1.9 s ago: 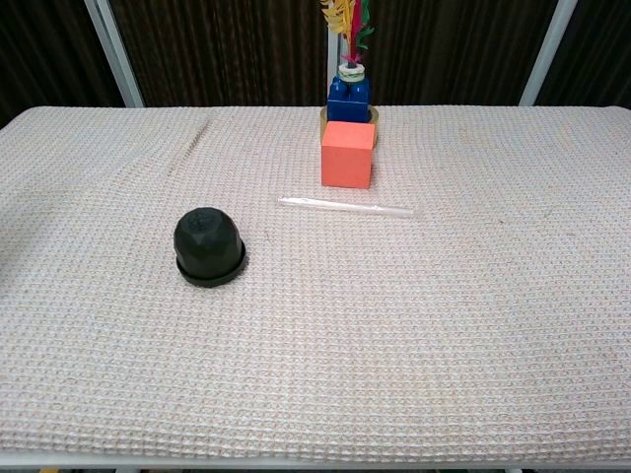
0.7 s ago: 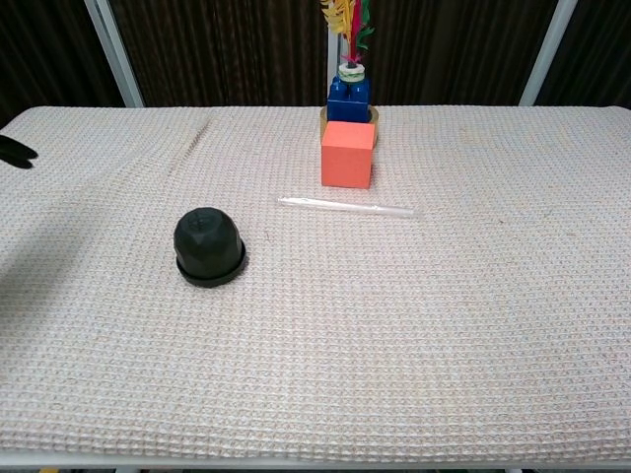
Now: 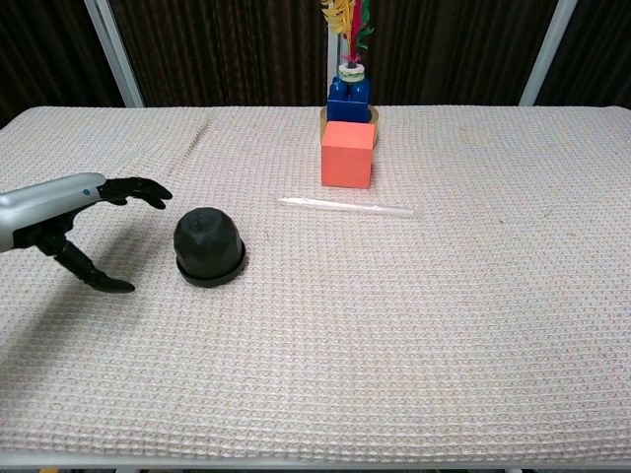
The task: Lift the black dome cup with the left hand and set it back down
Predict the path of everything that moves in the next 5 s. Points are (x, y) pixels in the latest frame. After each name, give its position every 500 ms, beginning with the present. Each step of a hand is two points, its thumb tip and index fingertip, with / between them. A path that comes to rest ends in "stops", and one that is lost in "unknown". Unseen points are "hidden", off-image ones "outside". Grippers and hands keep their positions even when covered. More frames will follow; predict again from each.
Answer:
black dome cup: (208, 243) (208, 243) (208, 243) (208, 243) (208, 243) (208, 243) (210, 242) (206, 235) (171, 159) (146, 73) (148, 27)
black round tray: (211, 259) (211, 259) (211, 259) (211, 259) (211, 259) (211, 259) (213, 258) (210, 250) (177, 179) (152, 93) (154, 46)
five-fingered robot hand: (133, 289)/(172, 196) (171, 288)/(205, 200) (200, 295)/(236, 208) (201, 292)/(235, 206) (202, 292)/(236, 206) (203, 289)/(236, 208) (209, 284)/(238, 211) (206, 276)/(227, 210) (172, 206)/(195, 135) (146, 122)/(170, 54) (146, 75)/(173, 9)

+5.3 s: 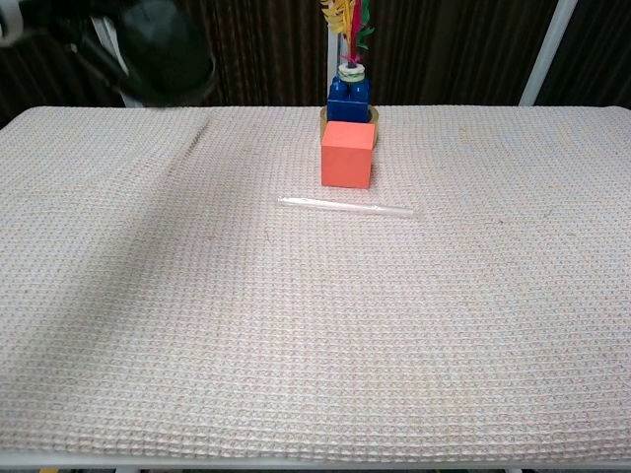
black dome cup: (163, 49) (146, 82) (181, 169) (174, 102) (210, 142) (236, 153) (206, 137) (165, 112) (200, 136) (216, 177) (220, 215)
black round tray: (170, 73) (153, 103) (186, 190) (178, 123) (214, 163) (241, 176) (211, 160) (170, 132) (204, 157) (221, 198) (225, 235)
five-fingered robot hand: (161, 102)/(189, 24) (142, 130)/(170, 59) (175, 218)/(205, 144) (174, 150)/(195, 77) (206, 188)/(228, 115) (232, 204)/(258, 124) (201, 187)/(229, 109) (163, 158)/(188, 88) (195, 184)/(218, 109) (213, 225)/(237, 150) (219, 261)/(243, 190)

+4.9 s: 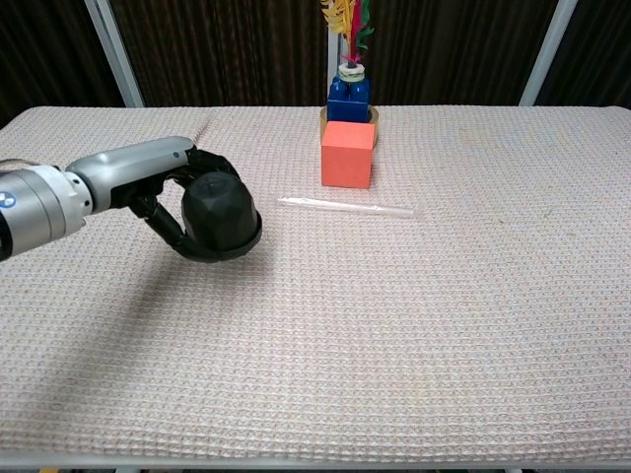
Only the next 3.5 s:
black dome cup: (219, 211) (227, 234) (238, 240) (237, 240) (235, 230) (223, 196) (204, 185) (192, 196)
black round tray: (224, 232) (232, 249) (241, 255) stops
five-fingered robot hand: (217, 258)/(242, 185) (225, 274)/(246, 207) (232, 273)/(263, 193) (235, 268)/(265, 189) (236, 252)/(261, 186) (217, 212)/(243, 147) (175, 190)/(197, 121) (92, 147)/(107, 52)

